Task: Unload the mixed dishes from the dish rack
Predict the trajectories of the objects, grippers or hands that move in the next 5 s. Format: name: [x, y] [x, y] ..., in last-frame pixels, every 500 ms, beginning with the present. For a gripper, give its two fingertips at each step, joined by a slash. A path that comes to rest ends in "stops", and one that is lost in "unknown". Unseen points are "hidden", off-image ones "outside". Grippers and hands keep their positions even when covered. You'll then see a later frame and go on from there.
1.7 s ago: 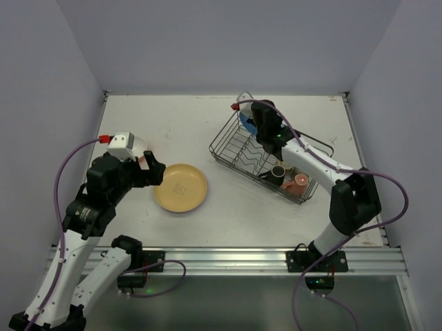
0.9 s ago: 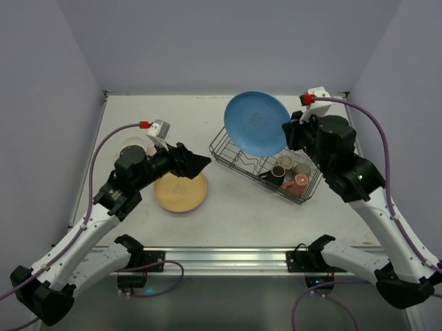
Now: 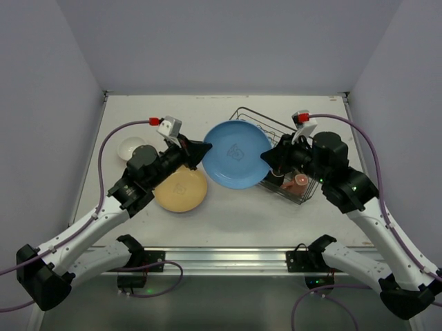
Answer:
blue plate: [237, 154] [205, 160] [170, 172] [174, 179] [179, 185] stops
robot's left gripper: [209, 143]/[209, 143] [173, 158]/[173, 158] [147, 182]/[147, 182] [155, 195]/[155, 195] [158, 194]/[158, 194] [158, 193]/[158, 192] [157, 194]/[163, 190] [154, 194]/[160, 190] [154, 191]/[159, 187] [141, 161]/[165, 156] [143, 166]/[168, 165]
robot's right gripper: [262, 155]/[265, 154] [263, 155]/[286, 150] [264, 159]/[288, 154] [263, 161]/[287, 155] [262, 162]/[286, 157] [262, 162]/[286, 157] [262, 162]/[285, 157] [254, 163]/[277, 157] [250, 162]/[272, 157] [262, 151]/[287, 150] [268, 158]/[289, 173]

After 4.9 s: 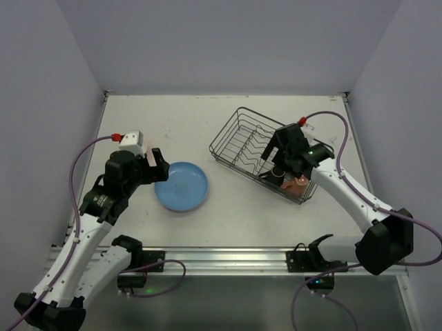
black mug: [275, 177] [275, 177] [275, 177] [275, 176] [274, 175] [275, 173] [279, 164] [271, 154] [251, 149] [240, 156] [239, 159]
robot's left gripper: [143, 167]/[168, 165] [143, 165]/[168, 164] [143, 166]/[168, 164] [142, 165]/[167, 164] [142, 165]/[167, 164] [142, 165]/[167, 164] [142, 165]/[167, 164] [176, 163]/[193, 170] [224, 178]/[226, 203] [224, 161]/[230, 190] [226, 159]/[231, 183]
robot's right gripper: [266, 156]/[288, 168] [271, 160]/[287, 179] [271, 159]/[285, 177] [271, 164]/[282, 178] [272, 165]/[281, 177] [275, 164]/[284, 176] [281, 154]/[291, 167] [283, 145]/[292, 155] [259, 144]/[263, 153] [250, 151]/[251, 159] [249, 155]/[248, 162]

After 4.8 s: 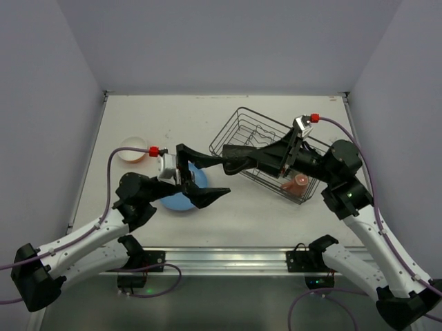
black mug: [239, 159] [238, 161] [237, 159] [235, 156] [230, 169] [226, 194] stops
robot's left gripper: [225, 160]/[230, 188] [230, 167]/[231, 175] [233, 170]/[233, 170] [232, 165]/[232, 165] [226, 180]/[226, 180] [229, 202]/[229, 203] [228, 194]/[234, 201] [226, 176]/[245, 193] [209, 172]/[231, 188] [204, 182]/[225, 199] [204, 185]/[224, 202]
robot's right gripper: [250, 154]/[249, 160] [248, 157]/[247, 164] [248, 154]/[245, 163] [253, 145]/[261, 155] [296, 152]/[321, 158] [298, 161]/[325, 165] [291, 163]/[319, 167] [291, 163]/[317, 169] [288, 176]/[313, 183] [289, 172]/[311, 183] [290, 177]/[309, 188]

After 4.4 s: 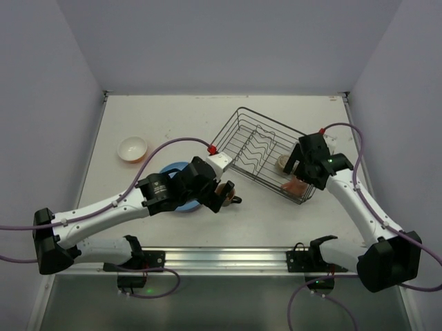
pink patterned mug: [298, 185] [298, 185] [298, 185] [297, 184] [297, 172] [292, 156] [282, 163] [281, 174] [276, 187] [277, 191] [274, 180]
robot's left gripper: [204, 182]/[225, 198] [204, 185]/[224, 202] [205, 184]/[225, 201] [205, 184]/[225, 201] [209, 179]/[229, 196] [228, 173]/[240, 197] [241, 167]/[251, 192] [258, 172]/[263, 195] [264, 188]/[260, 200] [262, 197]/[262, 197] [264, 187]/[264, 187]
robot's right gripper: [290, 171]/[312, 182] [290, 175]/[310, 186] [294, 178]/[308, 186] [293, 178]/[308, 186] [294, 163]/[309, 171] [294, 148]/[308, 154] [284, 162]/[295, 157] [283, 176]/[291, 164] [280, 191]/[284, 173] [279, 198]/[281, 176] [289, 157]/[309, 148]

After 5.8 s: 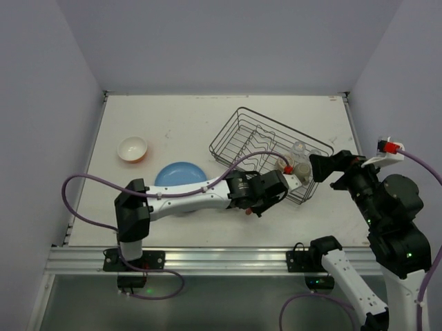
speckled beige cup: [285, 165] [285, 165] [285, 165] [285, 165] [285, 165] [285, 165] [285, 165] [284, 165] [283, 162] [283, 151] [271, 154]
robot's left gripper: [262, 205]/[262, 205] [263, 212]/[264, 212] [265, 209]/[265, 209] [260, 195]/[271, 213] [226, 160]/[248, 175] [186, 163]/[212, 175] [180, 172]/[204, 185] [182, 172]/[206, 185] [183, 172]/[206, 186] [183, 171]/[207, 184] [219, 160]/[233, 184]
robot's right gripper: [312, 154]/[339, 157] [310, 155]/[336, 158] [307, 155]/[334, 158] [304, 151]/[331, 157] [298, 140]/[323, 148] [276, 158]/[300, 160] [275, 158]/[297, 159] [273, 162]/[293, 161] [274, 162]/[290, 162] [277, 147]/[295, 148] [262, 153]/[271, 150]

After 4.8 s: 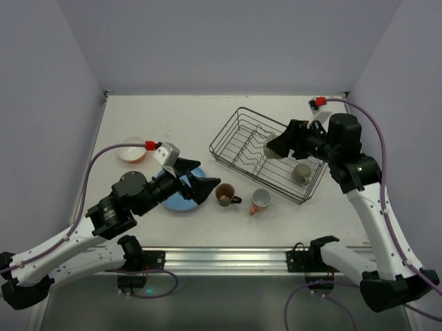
speckled beige cup: [274, 148] [266, 162] [264, 169] [262, 167] [244, 148] [200, 119] [166, 114] [162, 126] [162, 130] [162, 130] hidden
robot's left gripper: [202, 163]/[221, 179] [236, 164]/[241, 195] [256, 175]/[256, 196] [266, 183]/[266, 183] [261, 169]/[261, 170] [181, 101]/[181, 101] [169, 114]/[170, 114] [170, 128]/[171, 128] [169, 130]/[172, 130] [165, 118]/[186, 117] [179, 120]/[202, 124]
robot's right gripper: [269, 144]/[283, 143] [261, 162]/[262, 158] [264, 167]/[261, 162] [265, 169]/[262, 164] [269, 161]/[272, 154] [285, 152]/[303, 150] [287, 164]/[307, 160] [285, 166]/[305, 164] [282, 166]/[302, 164] [284, 158]/[306, 161] [289, 163]/[313, 168]

